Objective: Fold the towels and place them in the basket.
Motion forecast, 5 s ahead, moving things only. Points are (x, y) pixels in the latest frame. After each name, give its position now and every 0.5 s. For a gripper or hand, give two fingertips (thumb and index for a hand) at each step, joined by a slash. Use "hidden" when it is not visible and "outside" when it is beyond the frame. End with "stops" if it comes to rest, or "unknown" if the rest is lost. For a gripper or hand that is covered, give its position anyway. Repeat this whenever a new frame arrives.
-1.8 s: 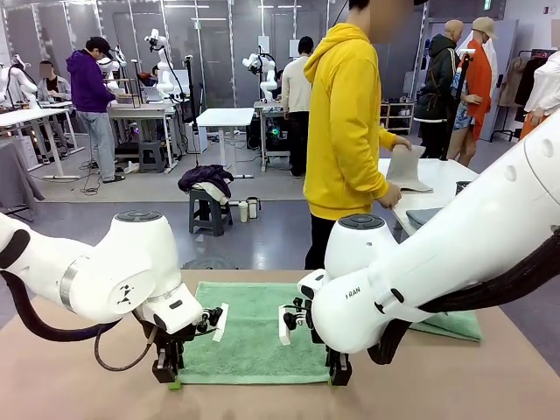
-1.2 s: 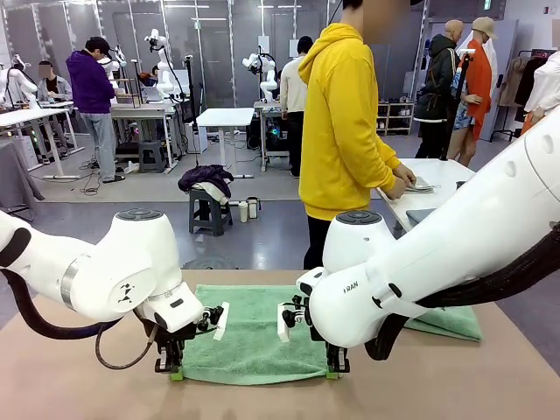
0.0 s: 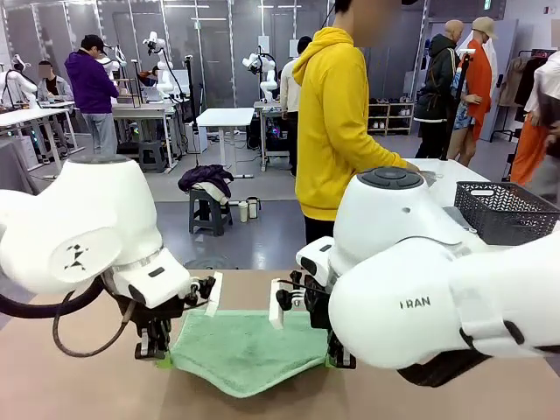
green towel with white tag: (253, 350) (253, 343) (253, 339) (253, 339) (253, 339) (254, 335) stops
light gray towel: (414, 179) hidden hidden hidden hidden (446, 220) (440, 216) (432, 211) hidden hidden hidden
stack of gray towels: (442, 223) hidden hidden hidden hidden (442, 223) (439, 221) (432, 217) hidden hidden hidden
dark plastic basket: (507, 213) hidden (507, 213) (507, 213) (507, 213) (507, 213) (504, 213) (496, 210) (468, 197) (452, 190) (444, 185)
hand on the left: (420, 171)/(423, 178) outside outside outside outside (457, 227)/(457, 239) (449, 221)/(446, 233) (440, 214)/(443, 224) outside outside outside
robot's left gripper: (168, 365)/(168, 363) (177, 323)/(177, 321) (183, 314)/(183, 313) (185, 314)/(185, 313) (186, 314)/(186, 313) (185, 311)/(185, 310) (189, 314)/(189, 313) (190, 314)/(190, 313) (190, 318)/(191, 305) (188, 310)/(192, 292) (187, 312)/(192, 291)
robot's right gripper: (330, 363)/(330, 366) (328, 330)/(328, 332) (321, 316)/(321, 318) (321, 315)/(321, 317) (319, 314)/(319, 316) (322, 306)/(321, 308) (321, 310)/(321, 311) (322, 311)/(322, 312) (322, 301)/(321, 316) (321, 295)/(320, 313) (321, 290)/(320, 312)

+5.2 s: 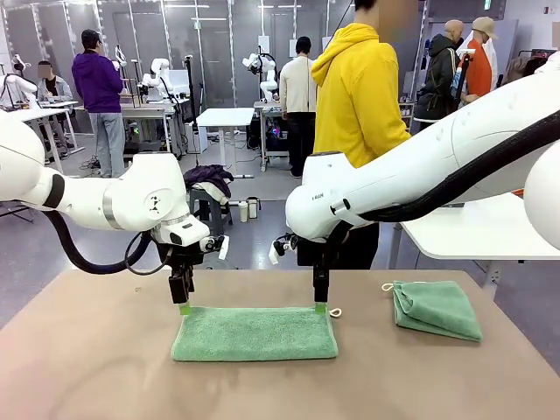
hand on the left: outside outside outside outside outside outside (309, 250)/(301, 256) outside outside (334, 223)/(331, 232) (332, 225)/(328, 234)
robot's left gripper: (187, 312)/(192, 291) (187, 309)/(189, 288) (168, 321)/(159, 299) (143, 327)/(126, 301) (125, 320)/(110, 291) (129, 323)/(115, 294) stops
robot's right gripper: (321, 290)/(319, 312) (320, 285)/(317, 307) (327, 285)/(308, 307) (338, 299)/(304, 310) (341, 301)/(305, 305) (341, 301)/(305, 305) (346, 309)/(309, 312) (347, 323)/(311, 324) (344, 329)/(313, 330) (339, 330)/(317, 330) (327, 330)/(323, 330)

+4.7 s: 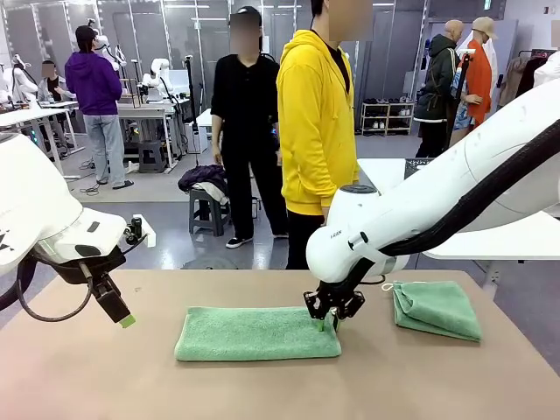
green towel with white tag: (258, 333) (259, 333) (270, 332) (276, 330) (274, 330) (271, 329) (269, 330) (268, 330) stops
hand on the left: (334, 223)/(331, 232) (330, 226)/(326, 235) (325, 229)/(319, 237) (324, 230)/(316, 237) (325, 229)/(317, 236) (326, 229)/(318, 235) (326, 229)/(318, 235) (325, 229)/(318, 235) (324, 229)/(317, 235) (319, 232)/(311, 238) (316, 236)/(308, 242)
robot's right gripper: (328, 330)/(327, 330) (325, 329)/(324, 329) (330, 322)/(329, 322) (354, 298)/(353, 299) (335, 290)/(333, 290) (288, 293)/(286, 294) (255, 306)/(253, 306) (252, 317)/(233, 318) (253, 311)/(229, 312) (260, 302)/(222, 302) (258, 304)/(220, 304)

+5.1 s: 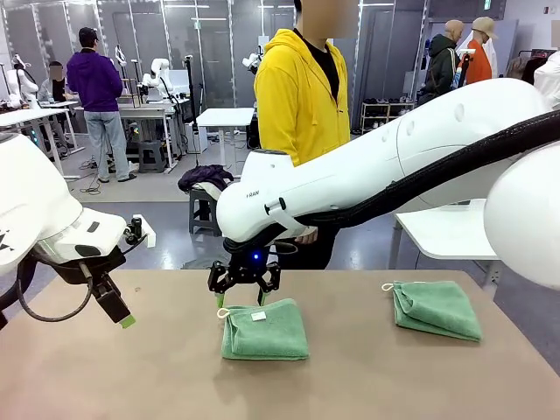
green towel with white tag: (265, 332) (265, 332) (265, 332) (265, 332) (265, 332) (265, 332) (265, 332) (262, 331) (256, 331) (253, 332) (259, 326)
hand on the left: (316, 236)/(308, 243) (325, 235)/(317, 242) (330, 232)/(324, 239) (333, 230)/(328, 238) (333, 230)/(327, 237) (332, 230)/(325, 237) (331, 231)/(324, 238) (330, 231)/(322, 239) (328, 230)/(321, 238) (329, 228)/(322, 235) (331, 223)/(323, 229)
robot's right gripper: (258, 304)/(220, 304) (258, 304)/(220, 304) (279, 299)/(242, 293) (308, 309)/(277, 294) (315, 319)/(290, 301) (307, 325)/(283, 304) (298, 332)/(275, 311) (290, 331)/(273, 315) (280, 327)/(275, 322) (276, 328)/(274, 326) (278, 322)/(276, 321)

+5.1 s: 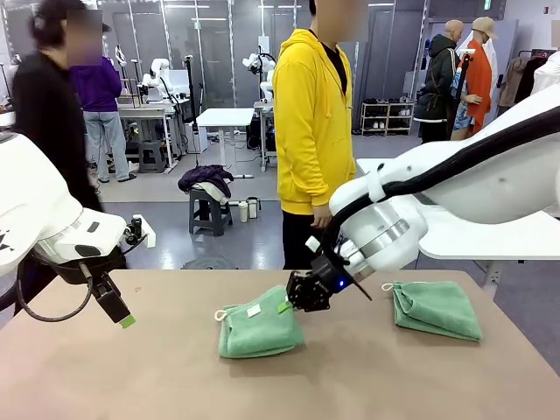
green towel with white tag: (261, 325) (305, 304) (347, 280) (391, 263) (407, 257) (417, 258) (422, 272) (430, 283) (435, 287) (436, 290) (436, 292)
hand on the left: (332, 221)/(324, 228) (332, 217)/(324, 224) (332, 216)/(324, 223) (328, 220)/(321, 227) (312, 229)/(305, 236) (287, 238)/(281, 245) (268, 241)/(263, 247) (272, 242)/(268, 248) (294, 243)/(289, 250) (300, 245)/(295, 252) (287, 250)/(282, 257)
hand on the right: outside (348, 198)/(350, 204) (350, 201)/(349, 207) (351, 204)/(351, 210) (350, 210)/(349, 218) (346, 220)/(346, 227) (343, 228)/(345, 235) (352, 234)/(354, 241) (370, 242)/(370, 249) (373, 246)/(373, 254) (367, 248)/(368, 256)
robot's right gripper: (280, 316)/(278, 314) (311, 284)/(309, 283) (349, 256)/(347, 255) (399, 235)/(397, 234) (420, 225)/(418, 224) (424, 238)/(422, 237) (430, 254)/(429, 253) (449, 272)/(447, 271) (470, 280)/(442, 266) (473, 271)/(446, 260) (472, 261)/(439, 251)

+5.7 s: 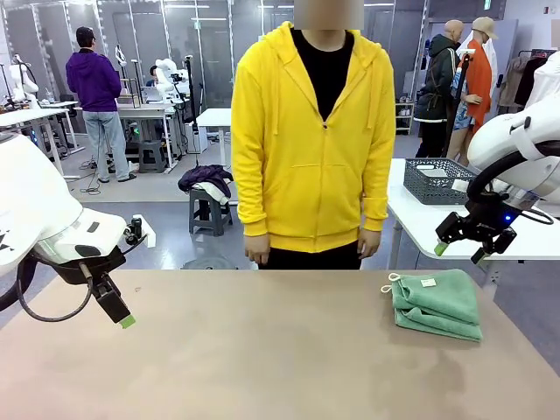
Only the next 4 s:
green towel with white tag: (436, 296) (436, 296) (436, 296) (436, 296) (436, 296) (434, 295) (432, 293) (431, 291) (420, 203)
folded green towel: (436, 310) (436, 310) (436, 310) (436, 310) (436, 310) (434, 309) (431, 309) (429, 309) (421, 215)
hand on the left: (269, 257)/(264, 264) (255, 265)/(249, 272) (268, 265)/(263, 272) (321, 264)/(315, 277) (374, 264)/(368, 282) (393, 266)/(382, 287) (402, 270)/(388, 293) (411, 274)/(393, 299) (409, 202)/(411, 220)
hand on the right: (360, 251)/(361, 258) (339, 253)/(341, 260) (351, 251)/(353, 258) (361, 245)/(362, 252) (371, 239)/(372, 246) (367, 233)/(368, 239) (360, 226)/(361, 232) (353, 219)/(353, 225) (378, 196)/(388, 197)
robot's left gripper: (129, 323)/(114, 294) (128, 319)/(113, 291) (96, 288)/(83, 273) outside/(2, 243) (0, 240)/(6, 247) outside/(5, 246) (0, 240)/(5, 246) outside outside
robot's right gripper: (472, 263)/(438, 253) (469, 250)/(437, 245) (475, 239)/(448, 248) (498, 241)/(474, 243) (497, 242)/(473, 243) (497, 242)/(473, 243) (497, 242)/(473, 243) (520, 251)/(505, 245) outside

